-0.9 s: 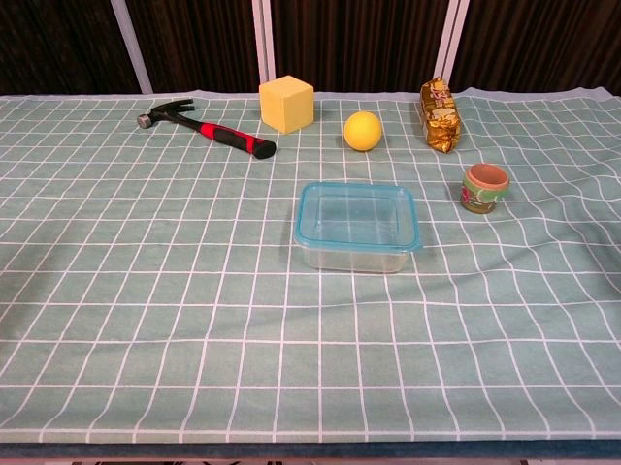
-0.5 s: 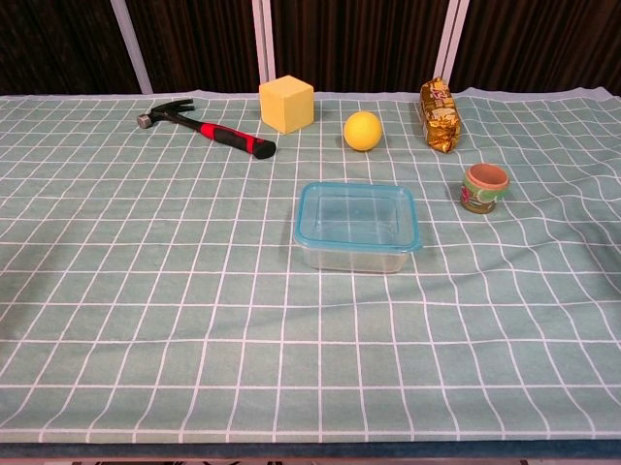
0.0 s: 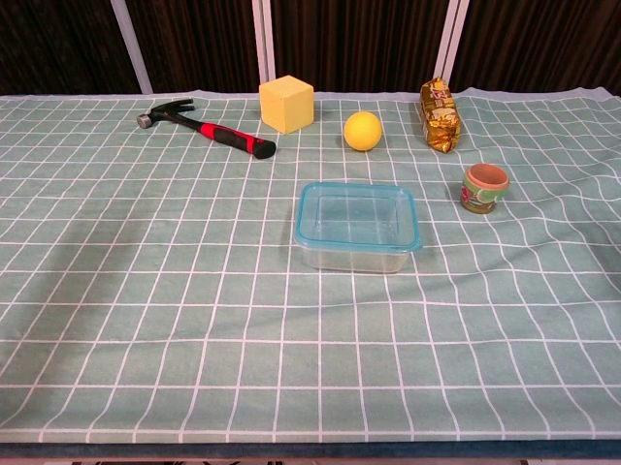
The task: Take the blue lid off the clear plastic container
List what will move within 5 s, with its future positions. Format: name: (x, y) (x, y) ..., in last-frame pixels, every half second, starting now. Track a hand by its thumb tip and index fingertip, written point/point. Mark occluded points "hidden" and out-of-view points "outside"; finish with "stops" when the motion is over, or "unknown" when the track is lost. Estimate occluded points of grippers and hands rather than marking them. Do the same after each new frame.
blue lid: (357, 216) (357, 216) (357, 216) (357, 216) (373, 210) (348, 212) (301, 218) (309, 236) (322, 260) (331, 268) (331, 270)
clear plastic container: (356, 231) (356, 231) (356, 231) (356, 231) (372, 224) (347, 225) (300, 232) (308, 252) (321, 274) (329, 283) (329, 285)
left robot hand: outside (113, 199)/(147, 83) (241, 235)/(272, 136) (318, 259)/(342, 170) (355, 260)/(376, 179) (331, 261)/(364, 184) (275, 268)/(327, 192) (279, 286)/(342, 208) (288, 308)/(354, 229) (296, 316)/(364, 237) (295, 319)/(363, 239)
right robot hand: outside outside outside outside outside outside outside (457, 325)/(444, 197) (405, 329)/(409, 206) (375, 336)/(386, 215) (369, 331)/(384, 213)

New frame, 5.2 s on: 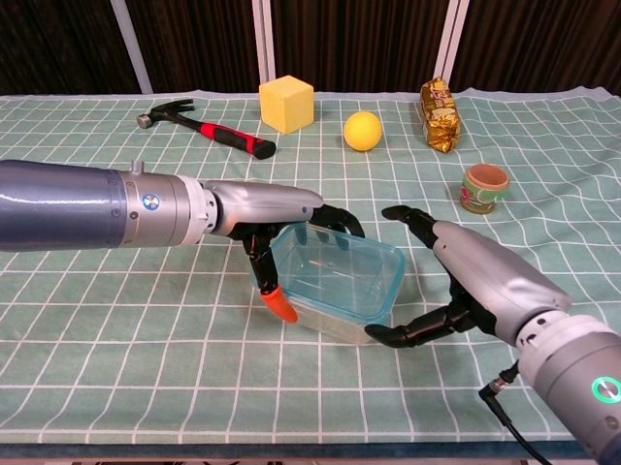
blue lid: (331, 271) (327, 266) (328, 263) (326, 255) (325, 256) (330, 258) (335, 252) (342, 245) (344, 235) (360, 233) (360, 252)
clear plastic container: (329, 286) (327, 284) (328, 284) (327, 278) (326, 282) (330, 284) (334, 280) (338, 281) (334, 276) (332, 272) (284, 278)
left robot hand: (295, 321)/(363, 240) (292, 318)/(360, 239) (292, 318)/(360, 239) (294, 311)/(356, 232) (293, 315)/(356, 236) (297, 317)/(361, 235) (297, 313)/(363, 222) (295, 304)/(362, 214) (293, 295)/(361, 203) (272, 267)/(338, 172) (225, 226)/(291, 128)
right robot hand: (367, 329)/(383, 212) (363, 311)/(387, 193) (360, 302)/(393, 188) (362, 295)/(393, 175) (357, 290)/(390, 173) (359, 284)/(387, 189) (358, 275)/(373, 236) (357, 269)/(372, 246) (364, 260)/(379, 254) (362, 247)/(384, 252) (367, 232)/(384, 231)

